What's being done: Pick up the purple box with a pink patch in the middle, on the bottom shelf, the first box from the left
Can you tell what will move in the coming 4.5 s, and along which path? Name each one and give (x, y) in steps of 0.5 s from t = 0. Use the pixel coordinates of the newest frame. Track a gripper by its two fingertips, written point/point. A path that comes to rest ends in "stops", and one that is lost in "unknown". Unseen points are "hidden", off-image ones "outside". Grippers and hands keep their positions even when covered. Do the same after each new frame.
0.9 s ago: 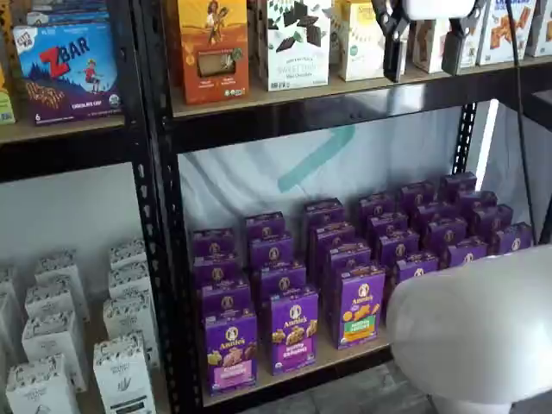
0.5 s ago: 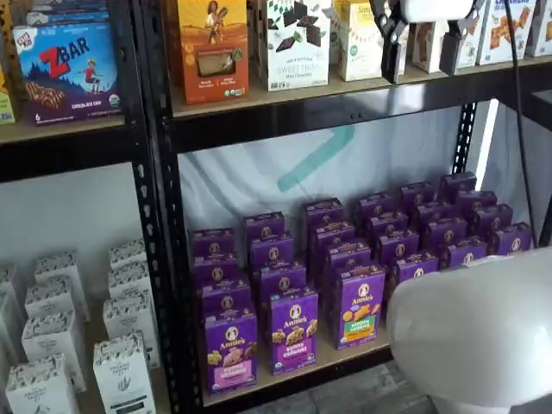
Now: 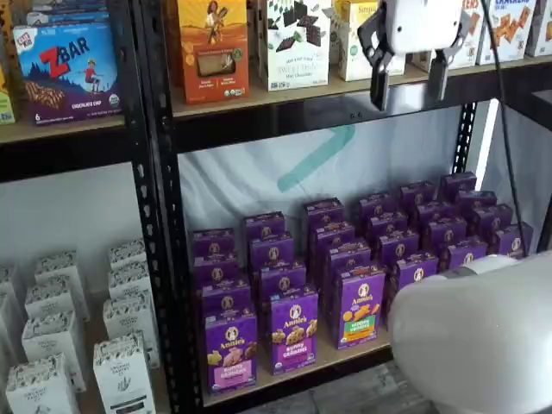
robot gripper: (379, 110)/(436, 100) (361, 155)/(415, 146) (342, 202)/(393, 194) (327, 250)/(377, 240) (314, 288)/(363, 277) (301, 318)/(348, 307) (288, 349)/(333, 337) (279, 367)/(321, 354) (268, 357)/(310, 347) (260, 342)/(298, 331)

